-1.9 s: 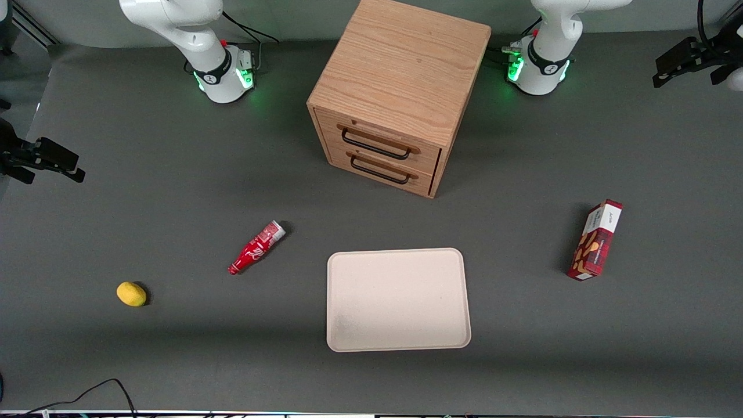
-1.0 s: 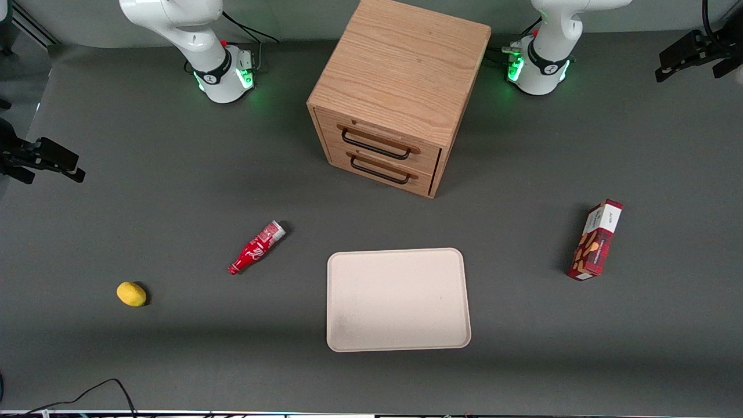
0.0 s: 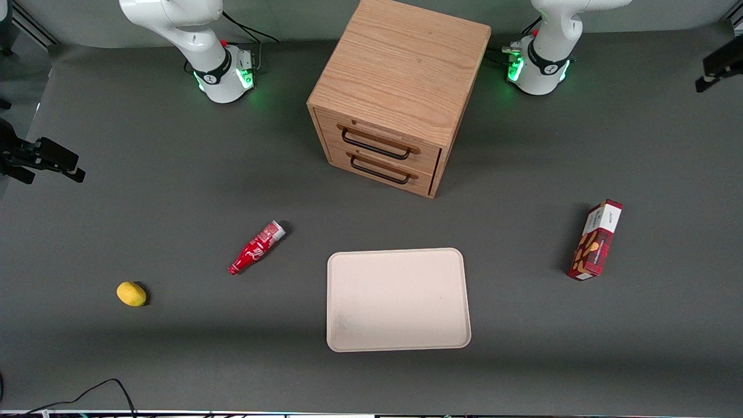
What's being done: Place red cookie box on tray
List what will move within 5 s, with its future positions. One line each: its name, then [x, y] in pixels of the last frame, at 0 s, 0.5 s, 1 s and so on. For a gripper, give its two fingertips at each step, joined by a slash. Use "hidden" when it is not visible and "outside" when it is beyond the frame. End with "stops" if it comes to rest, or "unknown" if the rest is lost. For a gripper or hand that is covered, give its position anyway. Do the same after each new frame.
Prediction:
red cookie box: [596, 239] [596, 239] [596, 239] [596, 239] [596, 239] [596, 239] [600, 240] [623, 243] [665, 228] [612, 195] [533, 236]
gripper: [698, 89]/outside [691, 171]/[742, 187] [626, 230]/[661, 246] [598, 229]/[629, 244] [584, 231]/[614, 245] [583, 236]/[606, 246] [589, 240]/[599, 245] [618, 246]/[628, 251] [657, 226]/[670, 231] [603, 196]/[618, 198] [521, 239]/[534, 239]

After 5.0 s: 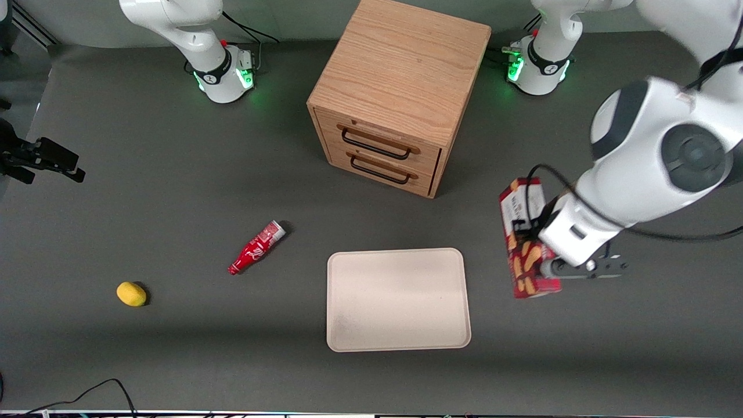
red cookie box: [529, 238] [487, 282] [467, 291] [463, 291] [460, 290] stops
gripper: [518, 241]/[532, 241] [475, 286]/[487, 285] [452, 292]/[463, 292] [451, 293]/[462, 293] [452, 291]/[463, 291] [444, 289]/[467, 288] [445, 289]/[479, 286] [478, 270]/[520, 266] [604, 193]/[656, 193] [676, 102]/[726, 102] [655, 90]/[708, 89]

